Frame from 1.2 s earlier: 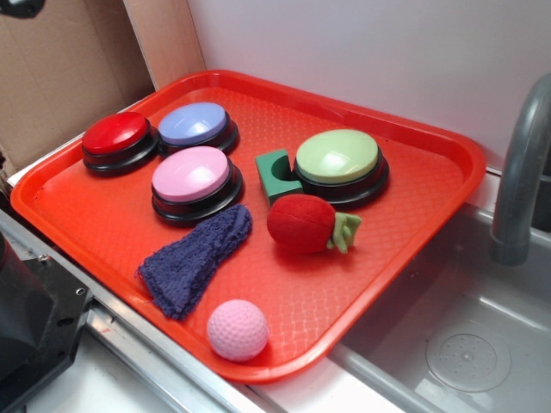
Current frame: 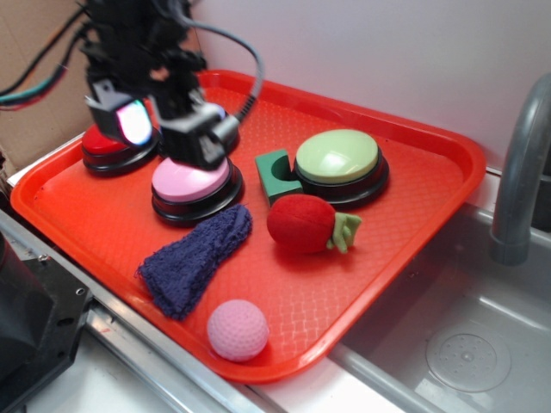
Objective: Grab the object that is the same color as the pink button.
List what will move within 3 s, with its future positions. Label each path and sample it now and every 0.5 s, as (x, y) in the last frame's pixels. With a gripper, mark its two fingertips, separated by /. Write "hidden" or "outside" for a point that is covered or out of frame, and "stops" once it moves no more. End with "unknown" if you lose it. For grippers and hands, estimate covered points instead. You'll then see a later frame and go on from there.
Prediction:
pink dimpled ball: (238, 330) (238, 330) (239, 331) (227, 319) (213, 262) (189, 136) (167, 54)
robot's right gripper: (143, 148)/(203, 163) (206, 257)/(263, 281) (222, 316)/(283, 343) (221, 330)/(271, 350) (215, 266)/(250, 283) (199, 129)/(231, 144) (156, 39)/(191, 57)

